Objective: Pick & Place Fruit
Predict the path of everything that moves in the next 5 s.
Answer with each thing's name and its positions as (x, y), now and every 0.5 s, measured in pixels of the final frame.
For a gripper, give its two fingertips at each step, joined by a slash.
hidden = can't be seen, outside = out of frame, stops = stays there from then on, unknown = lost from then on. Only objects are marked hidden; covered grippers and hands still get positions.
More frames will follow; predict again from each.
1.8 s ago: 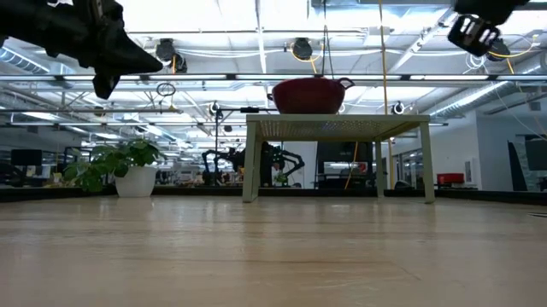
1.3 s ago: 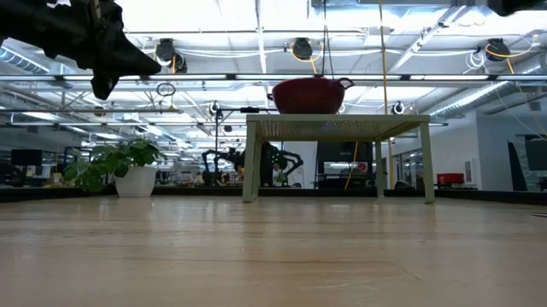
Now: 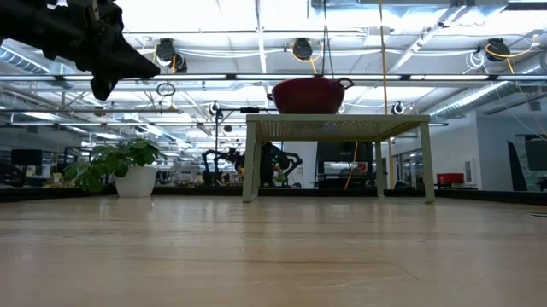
knife with wooden handle: (542, 215) (542, 215) (542, 215) (542, 215) (542, 215) (542, 215) (542, 215) (542, 215) (541, 215) (536, 206) (518, 161)

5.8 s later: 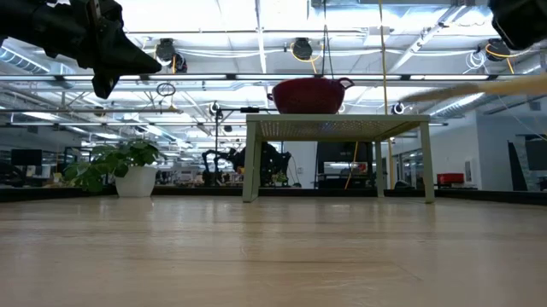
knife with wooden handle: (489, 89) (462, 33) (436, 45) (422, 49) (408, 53) (400, 74) (393, 92) (385, 100) (378, 107) stops
robot's right gripper: outside (463, 41)/(469, 53) (437, 51)/(442, 60) (423, 64)/(428, 70) (408, 58)/(412, 64) (402, 84)/(407, 87) (393, 106)/(399, 109) (386, 110)/(392, 113) (379, 118)/(385, 121) stops

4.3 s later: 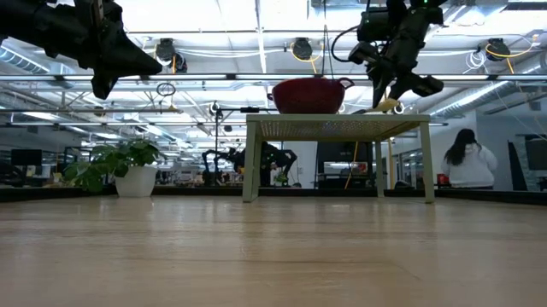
perforated metal shelf: (337, 142) (337, 142) (337, 142) (337, 142) (337, 142) (334, 142) (324, 142) stops
robot's right gripper: (375, 117)/(381, 120) (377, 118)/(383, 121) (376, 118)/(382, 121) (374, 118)/(382, 122) (373, 118)/(380, 121) (377, 121)/(384, 124) (369, 128)/(377, 132) (372, 125)/(379, 128) (362, 119)/(369, 124) (366, 125)/(374, 129) (366, 124)/(374, 129)

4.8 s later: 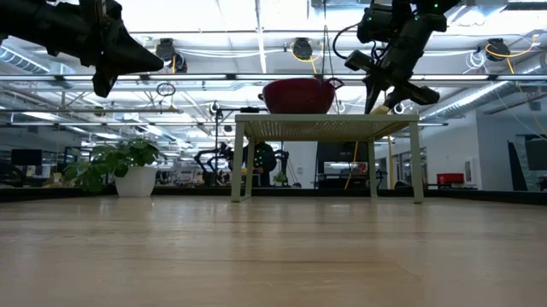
robot's left gripper: (164, 65)/(164, 63) (164, 65)/(164, 63) (164, 65)/(164, 63) (164, 65)/(164, 63) (164, 66)/(164, 64) (164, 66)/(165, 64) (164, 66)/(165, 64) (165, 65)/(165, 63) (165, 64)/(165, 62) (167, 50)/(167, 48) (167, 43)/(167, 41)
robot's right gripper: (366, 125)/(374, 129) (364, 123)/(375, 130) (364, 117)/(379, 126) (368, 102)/(381, 112) (383, 112)/(393, 118) (384, 119)/(384, 119) (383, 119)/(383, 119) (379, 122)/(379, 122) (400, 98)/(400, 98) (413, 42)/(413, 42) (423, 43)/(423, 43)

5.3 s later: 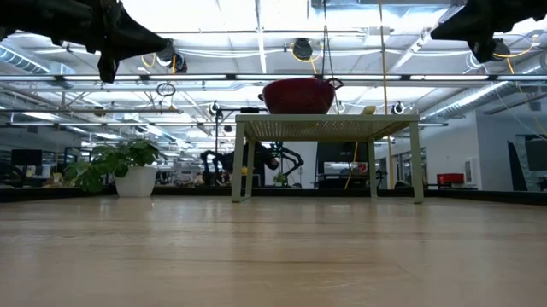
robot's left gripper: (167, 44)/(167, 42) (167, 44)/(167, 42) (167, 44)/(167, 42) (167, 43)/(167, 41) (138, 25)/(138, 25) (131, 46)/(130, 46) (129, 70)/(128, 69) stops
robot's right gripper: (435, 39)/(435, 39) (449, 46)/(449, 46) (441, 71)/(441, 71) (430, 85)/(430, 85) (430, 73)/(430, 73) (430, 76)/(430, 76) stops

